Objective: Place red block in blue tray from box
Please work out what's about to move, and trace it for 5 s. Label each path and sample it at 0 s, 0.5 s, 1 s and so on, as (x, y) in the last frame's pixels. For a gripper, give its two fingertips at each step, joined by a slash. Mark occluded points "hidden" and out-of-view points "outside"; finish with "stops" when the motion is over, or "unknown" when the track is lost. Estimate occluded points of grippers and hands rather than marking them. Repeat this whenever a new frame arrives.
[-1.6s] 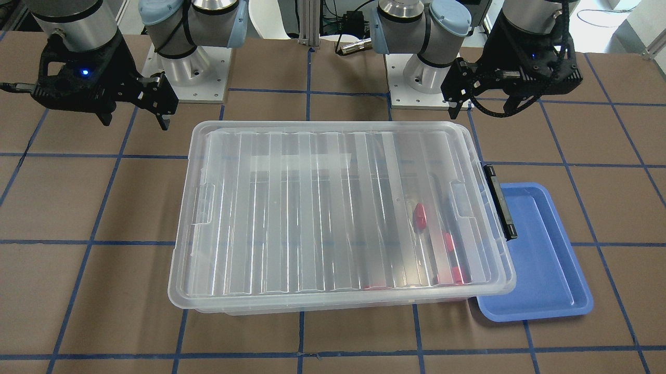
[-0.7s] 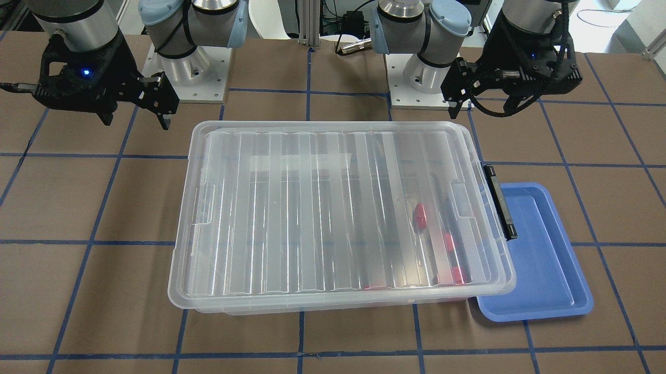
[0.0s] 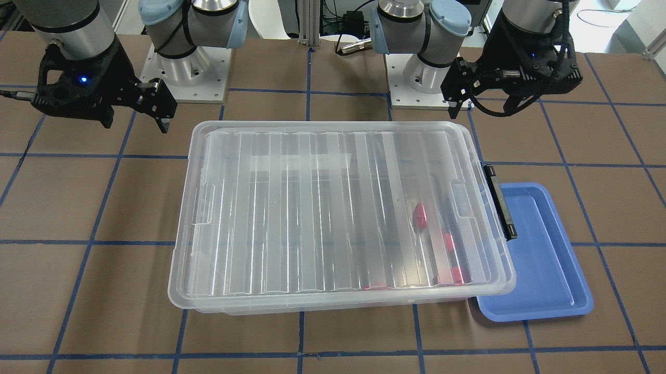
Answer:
clear plastic box lid: (336, 210) (336, 210) (336, 210) (336, 210) (334, 210) (328, 210) (303, 211) (274, 211) (247, 212) (229, 212) (225, 212)
robot's right gripper: (164, 130)/(113, 125) (171, 142)/(122, 138) (182, 154)/(135, 150) (199, 183)/(154, 181) (197, 194)/(152, 193) (189, 198)/(143, 197) (160, 202)/(113, 201) (124, 202)/(75, 202) (103, 202)/(53, 202) (82, 201)/(31, 202) (77, 200)/(25, 201)

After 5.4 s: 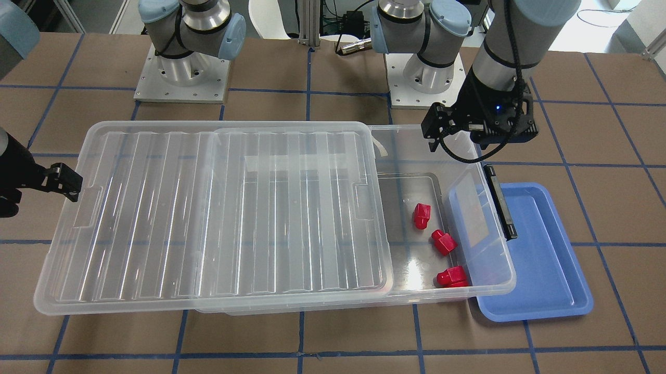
red block: (421, 216) (421, 216) (421, 216) (421, 216) (421, 216) (421, 216) (421, 216) (422, 216) (422, 216) (423, 215) (458, 215)
robot's left gripper: (475, 149)/(430, 150) (454, 172)/(414, 173) (440, 187)/(401, 187) (437, 198)/(399, 198) (432, 205)/(396, 204) (432, 207)/(396, 206) (430, 210)/(395, 210) (428, 214)/(394, 213) (417, 216)/(402, 216) (420, 215)/(407, 215) (444, 192)/(429, 192)
robot's right gripper: (73, 195)/(20, 196) (63, 171)/(4, 171) (92, 163)/(33, 163) (90, 162)/(32, 161) (79, 161)/(21, 159) (77, 161)/(19, 159) (78, 161)/(21, 159) (86, 160)/(31, 158) (87, 160)/(32, 158) (86, 160)/(31, 158) (79, 163)/(24, 160)

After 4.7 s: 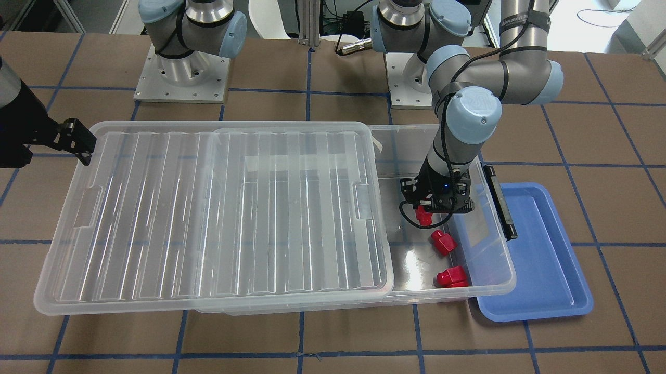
clear plastic box lid: (222, 212) (222, 212) (222, 212) (224, 212) (228, 212) (233, 212) (247, 212) (272, 212) (302, 211) (332, 211) (336, 211)
red block: (424, 215) (477, 215) (530, 214) (548, 217) (535, 222) (522, 227) (515, 230) stops
robot's left gripper: (425, 210)/(411, 210) (463, 186)/(448, 186) (537, 194)/(522, 194) (544, 224)/(530, 223) (526, 235)/(513, 234) (527, 235)/(507, 233) (554, 219)/(517, 216) (535, 168)/(493, 168) (481, 122)/(435, 121) (475, 132)/(427, 131) (474, 134)/(427, 135)
robot's right gripper: (86, 160)/(31, 158) (71, 164)/(16, 161) (44, 182)/outside (53, 193)/(1, 194) (64, 191)/(14, 192) (75, 189)/(26, 191) (89, 191)/(40, 194) (116, 194)/(68, 195) (148, 196)/(102, 194) (174, 195)/(129, 192) (181, 196)/(136, 192)

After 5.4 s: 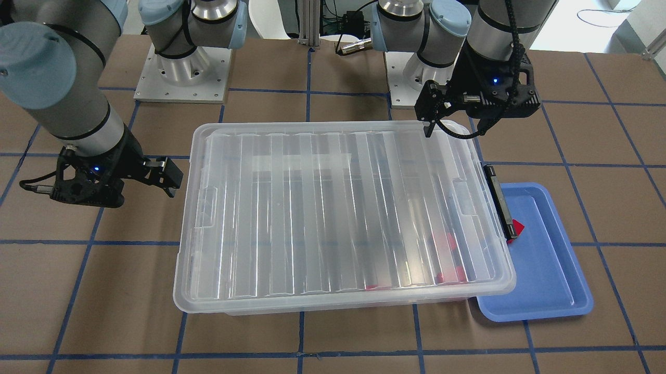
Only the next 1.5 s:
robot's right gripper: (172, 192)/(124, 188) (166, 167)/(116, 161) (170, 141)/(120, 135) (179, 134)/(128, 129)

